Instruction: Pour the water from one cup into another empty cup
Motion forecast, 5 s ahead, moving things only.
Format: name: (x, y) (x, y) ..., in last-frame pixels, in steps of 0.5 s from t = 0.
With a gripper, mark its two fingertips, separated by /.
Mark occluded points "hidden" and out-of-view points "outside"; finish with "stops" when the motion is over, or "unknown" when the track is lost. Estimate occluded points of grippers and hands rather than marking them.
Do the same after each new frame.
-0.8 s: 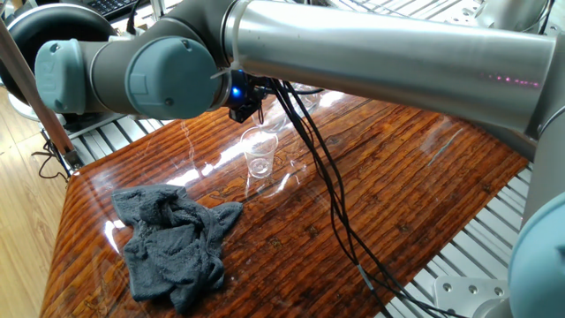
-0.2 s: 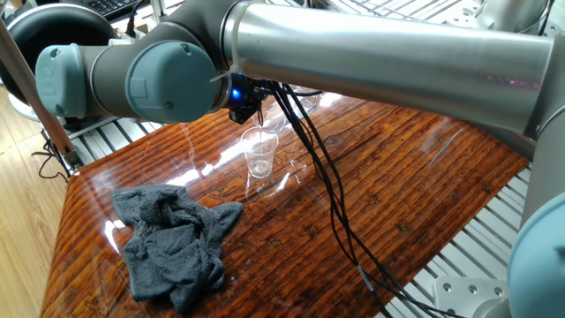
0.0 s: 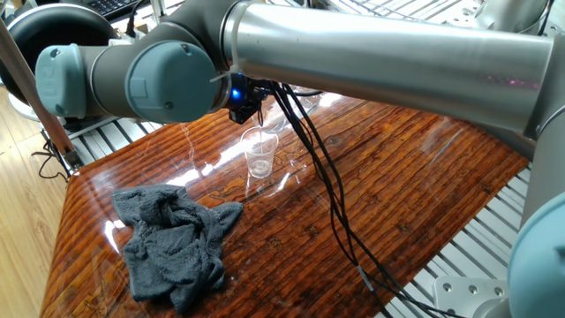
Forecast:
clear glass cup with handle: (287, 106) (284, 106) (279, 105) (274, 96) (277, 88) (282, 94) (291, 99) (301, 109) (309, 120) (313, 128) (315, 132)
gripper: (279, 83)/(279, 82) (277, 85)/(277, 84) (274, 81)/(274, 80) (269, 72)/(270, 71) (274, 68)/(274, 67) (284, 74)/(284, 73) (290, 81)/(291, 80) (301, 85)/(301, 85) (306, 98)/(306, 98) (308, 106)/(308, 106) (309, 110)/(309, 110)

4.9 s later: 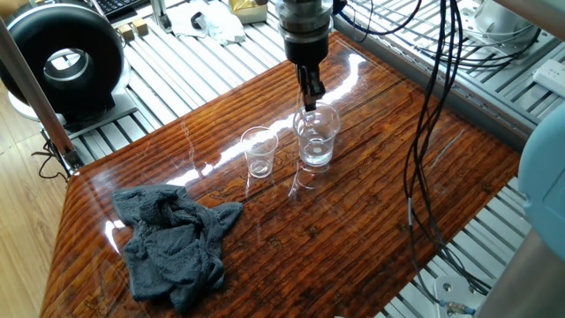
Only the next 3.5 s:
gripper: (309, 110)/(309, 110) (311, 113)/(310, 113) (309, 115)/(306, 108) (307, 111)/(301, 100) (300, 108)/(290, 93) (276, 95)/(273, 88) (242, 82)/(242, 82) (227, 80)/(227, 80)

